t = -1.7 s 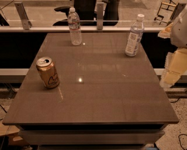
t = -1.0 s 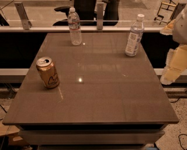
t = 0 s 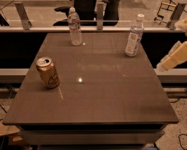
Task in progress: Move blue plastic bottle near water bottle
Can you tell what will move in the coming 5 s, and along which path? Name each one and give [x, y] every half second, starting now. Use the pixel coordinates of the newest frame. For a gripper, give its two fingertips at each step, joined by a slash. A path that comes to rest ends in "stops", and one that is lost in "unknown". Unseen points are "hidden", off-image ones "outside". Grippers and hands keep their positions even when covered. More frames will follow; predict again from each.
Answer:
robot gripper: [159, 68]/[176, 25] [156, 63]/[180, 23] [152, 59]/[181, 24] [148, 56]/[181, 27] [144, 54]/[179, 29] [142, 53]/[176, 30] [141, 51]/[174, 29] [138, 48]/[170, 29] [133, 44]/[164, 27] [129, 41]/[159, 25] [125, 40]/[154, 25]

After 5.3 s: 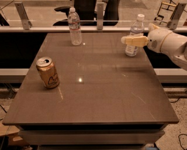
blue-tinted plastic bottle with white label: [135, 37] [135, 37] [134, 36] [132, 36] [130, 36] [132, 34] [133, 30] [131, 24] [127, 19] [121, 18] [112, 18]
robot gripper: [122, 40]/[150, 25] [121, 39]/[147, 26] [121, 37]/[143, 26] [123, 35]/[138, 27] [124, 33]/[133, 28] [126, 31]/[135, 26] [127, 28]/[135, 21] [124, 22]/[133, 15] [120, 17]/[128, 10] [114, 16]/[122, 9] [106, 16]/[114, 8]

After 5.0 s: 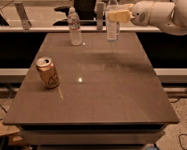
blue-tinted plastic bottle with white label: [112, 18] [106, 19] [100, 22] [96, 24] [92, 27] [89, 30] [86, 32] stops
robot gripper: [106, 16]/[114, 8] [101, 17]/[108, 10] [95, 19]/[101, 12] [91, 23]/[98, 16] [87, 27]/[93, 20] [84, 29]/[91, 22] [80, 30]/[87, 23] stops

